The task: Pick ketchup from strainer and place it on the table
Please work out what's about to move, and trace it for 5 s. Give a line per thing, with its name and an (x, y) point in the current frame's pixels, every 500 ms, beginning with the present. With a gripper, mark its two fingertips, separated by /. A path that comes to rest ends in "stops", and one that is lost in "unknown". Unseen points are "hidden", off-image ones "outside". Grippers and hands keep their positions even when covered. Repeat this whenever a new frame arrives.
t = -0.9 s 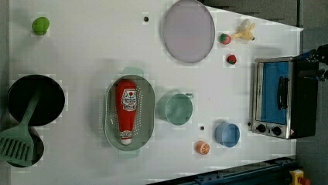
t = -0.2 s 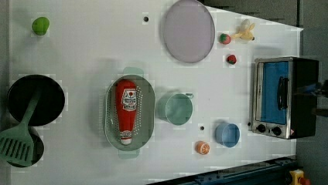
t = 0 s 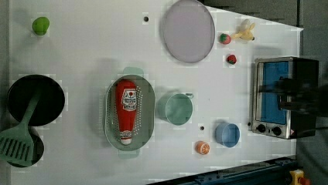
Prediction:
red ketchup bottle: (126, 108) (126, 108) (126, 108) (127, 109) (127, 109) (125, 109) (140, 106) (179, 90) (225, 71) (243, 70) (235, 87)
robot gripper: (259, 89)/(280, 106) (172, 110)/(191, 110) (134, 109)/(154, 112) (123, 114)/(143, 115) (112, 119)/(133, 119) (113, 118)/(129, 118) (128, 116)/(145, 116) (166, 97)/(183, 102) (211, 74)/(228, 84) (229, 72)/(245, 83) (224, 88)/(238, 98)

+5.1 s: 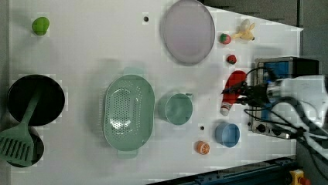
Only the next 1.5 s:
red ketchup bottle: (233, 90) (228, 92) (222, 94) (217, 97)
robot gripper: (222, 92)/(236, 101) (252, 82)/(263, 96) (281, 72)/(289, 91) (311, 62)/(316, 87)

